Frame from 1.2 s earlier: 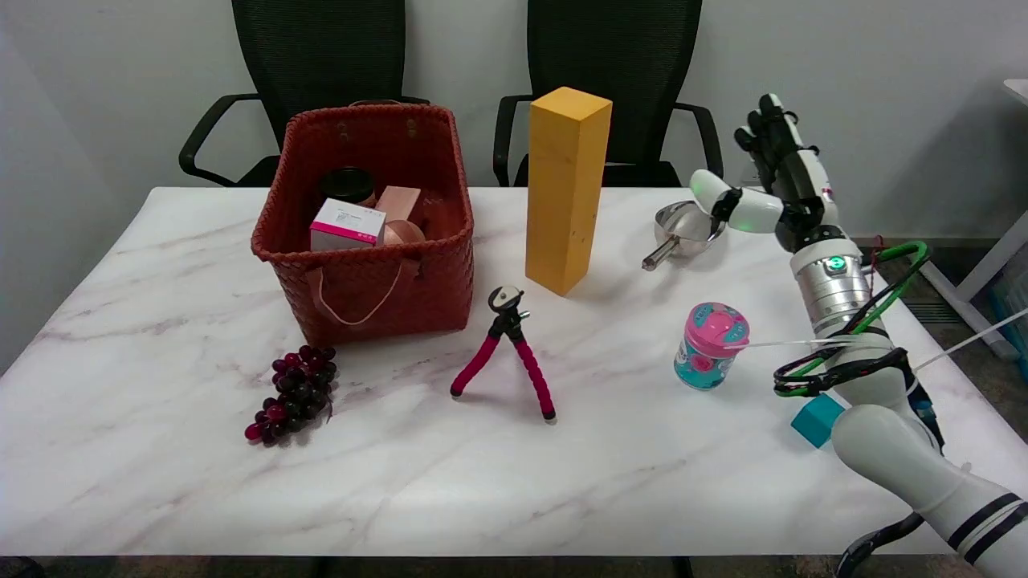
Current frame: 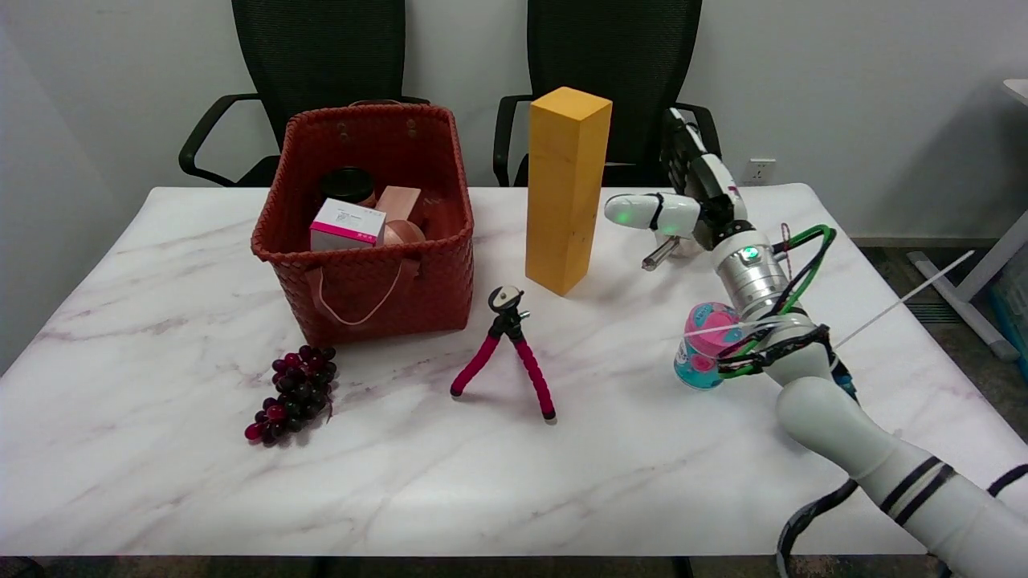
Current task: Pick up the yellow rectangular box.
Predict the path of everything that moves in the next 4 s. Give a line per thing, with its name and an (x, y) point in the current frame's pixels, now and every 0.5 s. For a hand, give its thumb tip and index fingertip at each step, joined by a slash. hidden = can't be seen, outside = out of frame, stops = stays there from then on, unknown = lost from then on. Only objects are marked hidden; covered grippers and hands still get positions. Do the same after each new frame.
five-fingered robot hand: (609, 209)/(673, 111) (584, 211)/(647, 123) (563, 212)/(622, 133) (547, 213)/(602, 140) (534, 215)/(590, 145) (527, 207)/(583, 145) (522, 196)/(578, 145) (516, 190)/(566, 147) (528, 184)/(561, 158)

